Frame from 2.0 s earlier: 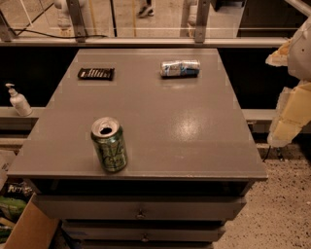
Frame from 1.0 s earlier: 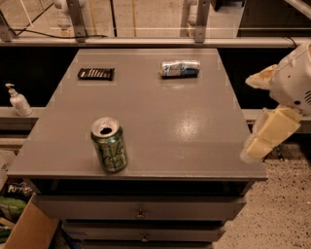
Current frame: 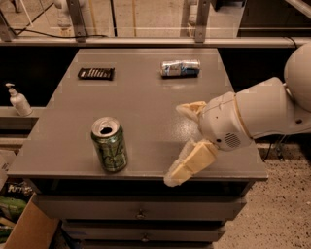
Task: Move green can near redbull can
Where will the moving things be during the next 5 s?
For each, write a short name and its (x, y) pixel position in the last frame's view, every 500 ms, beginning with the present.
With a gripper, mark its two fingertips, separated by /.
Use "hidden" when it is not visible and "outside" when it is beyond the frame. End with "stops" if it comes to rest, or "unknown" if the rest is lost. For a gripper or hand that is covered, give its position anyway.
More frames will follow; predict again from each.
green can: (110, 145) (110, 145) (110, 145) (110, 145) (110, 145) (110, 145) (106, 144) (115, 138) (132, 129) (147, 117) (157, 110)
robot gripper: (177, 108)/(167, 182) (176, 107)/(167, 183) (167, 113)/(157, 190) (151, 120)/(139, 197) (131, 124)/(115, 199) (108, 125)/(94, 185) (95, 130)/(84, 165) (102, 127)/(93, 156) (119, 120)/(110, 142) (134, 108)/(127, 128) (144, 101)/(138, 120)

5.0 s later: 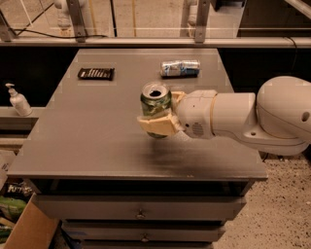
green can: (157, 110) (172, 92) (183, 79) (193, 67) (201, 64) (205, 65) (207, 67) stops
robot gripper: (144, 101)/(138, 120) (160, 84)/(155, 101) (173, 71)/(167, 86) (184, 61)/(178, 72) (193, 58)/(187, 68) (197, 59)/(190, 67) (199, 60)/(192, 69) (201, 61)/(194, 69) (202, 60)/(190, 73) (209, 58)/(190, 81) (227, 59)/(202, 89)

